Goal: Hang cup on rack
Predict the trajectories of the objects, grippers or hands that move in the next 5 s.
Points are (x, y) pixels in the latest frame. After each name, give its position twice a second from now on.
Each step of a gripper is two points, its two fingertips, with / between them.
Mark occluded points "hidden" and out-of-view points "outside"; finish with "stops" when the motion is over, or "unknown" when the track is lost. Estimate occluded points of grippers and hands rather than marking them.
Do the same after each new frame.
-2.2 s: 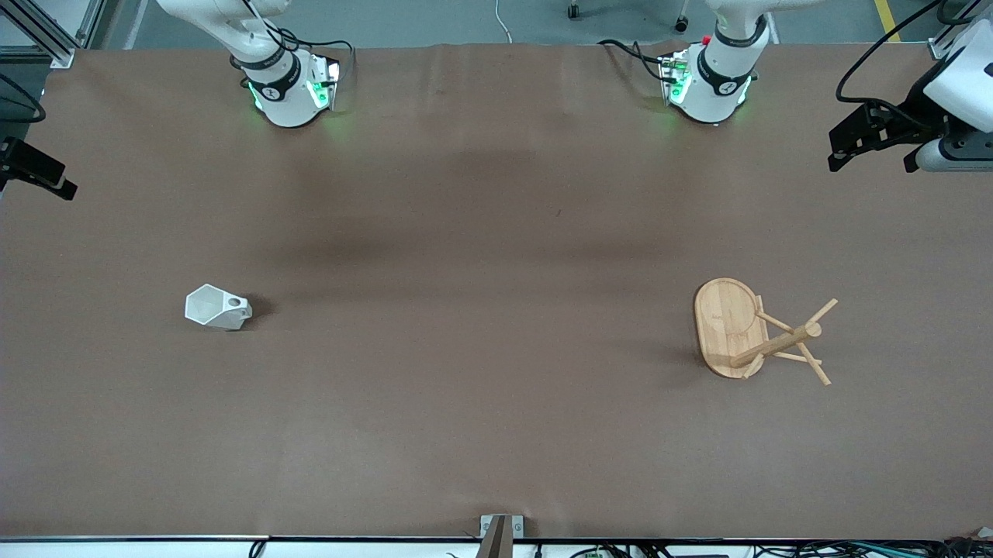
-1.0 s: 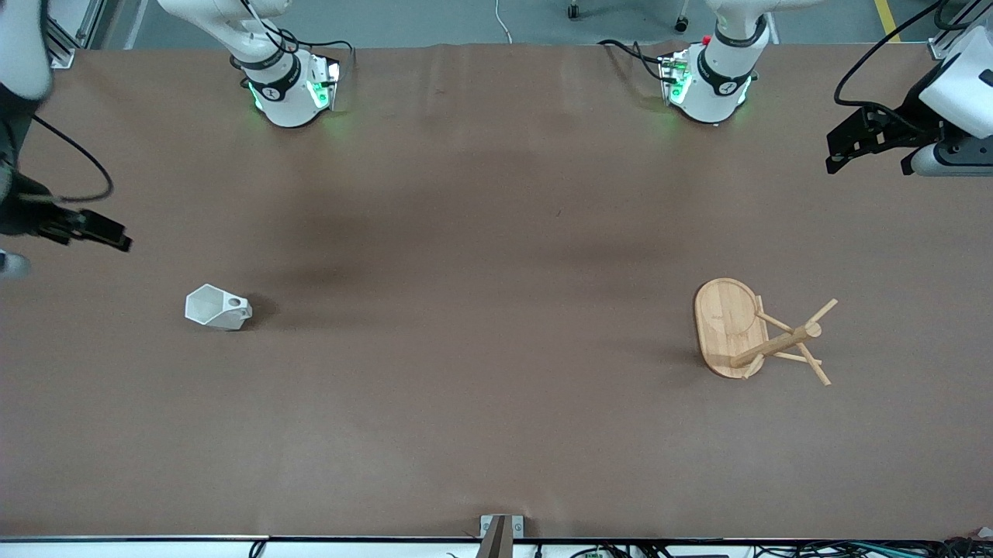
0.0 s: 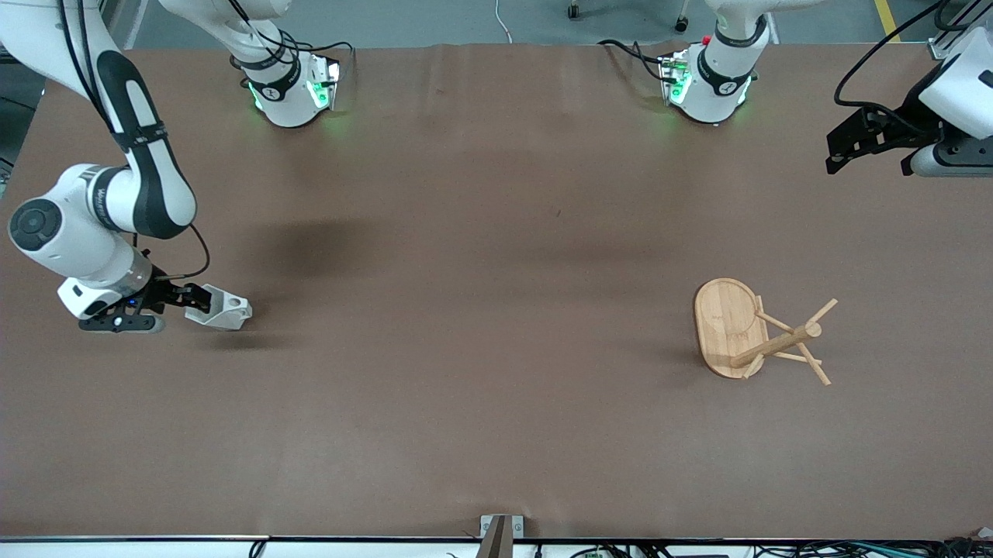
white faceted cup: (217, 307) (217, 307) (214, 301) (224, 291) (306, 260) (388, 229) (428, 212) (464, 197) (497, 183) stops
robot's left gripper: (832, 168)/(901, 169) (831, 168)/(900, 169) (829, 168)/(899, 169) (829, 168)/(899, 169) (813, 167)/(882, 171) (673, 128)/(727, 155) (540, 89)/(588, 132) (514, 141)/(549, 190) (506, 150)/(537, 198) (499, 148)/(529, 196) (499, 154)/(523, 193)
robot's right gripper: (164, 310)/(207, 310) (184, 311)/(211, 309) (196, 311)/(198, 310) (202, 291)/(204, 290) (253, 265)/(255, 265) (373, 231)/(375, 231) (452, 202)/(453, 201) (478, 193)/(479, 192) (492, 182)/(493, 181) stops

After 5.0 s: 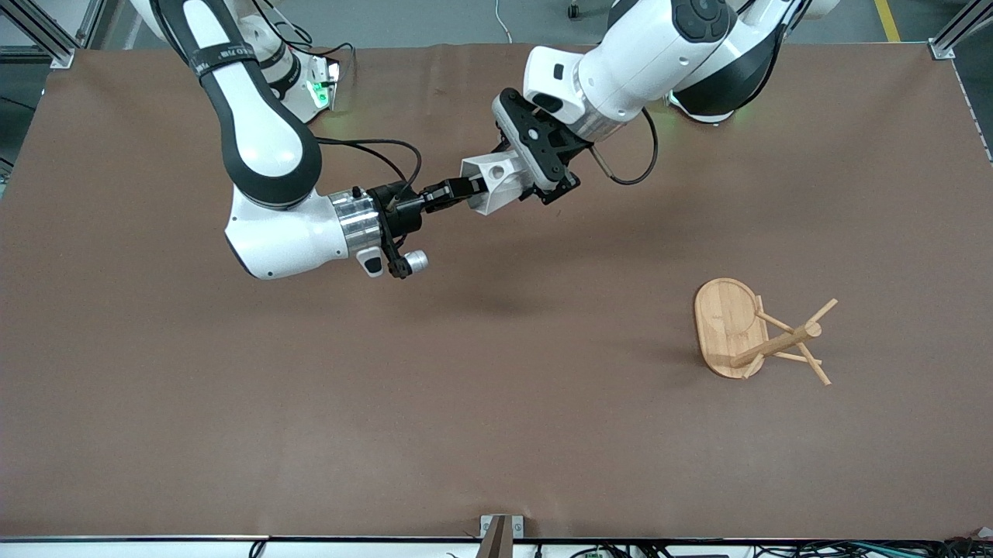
white faceted cup: (498, 181) (500, 184) (512, 200) (580, 244) (636, 260) (659, 272) (679, 284) (699, 290) (718, 296) (738, 302) (751, 323)
robot's left gripper: (499, 154)/(523, 193) (501, 156)/(525, 195) (516, 170)/(541, 209) (568, 213)/(604, 242) (617, 230)/(660, 246) (646, 240)/(685, 252) (665, 260)/(702, 271) (683, 265)/(720, 273) (708, 272)/(745, 282) (723, 277)/(760, 288) (733, 287)/(769, 298)
robot's right gripper: (496, 179)/(497, 179) (473, 187)/(489, 179) (343, 248)/(375, 242) (160, 288)/(204, 284) (42, 260)/(100, 259) (26, 198)/(82, 211) outside/(56, 203) stops

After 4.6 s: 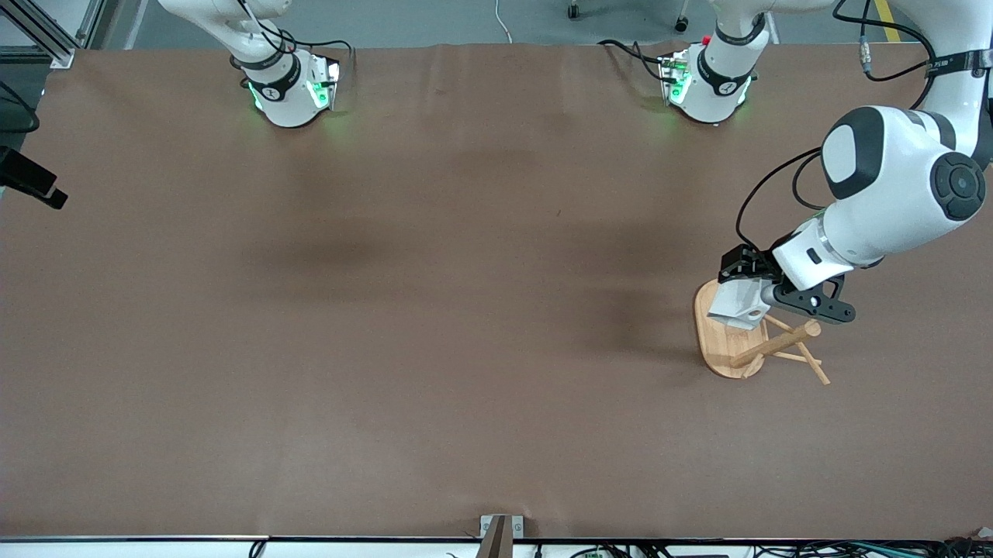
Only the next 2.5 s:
white faceted cup: (740, 302) (753, 326) (765, 349) (763, 346) stops
robot's left gripper: (724, 277)/(761, 289) (733, 288)/(769, 299) (733, 289)/(777, 302) (767, 257)/(821, 269) (818, 196)/(882, 209) (820, 174)/(888, 183)

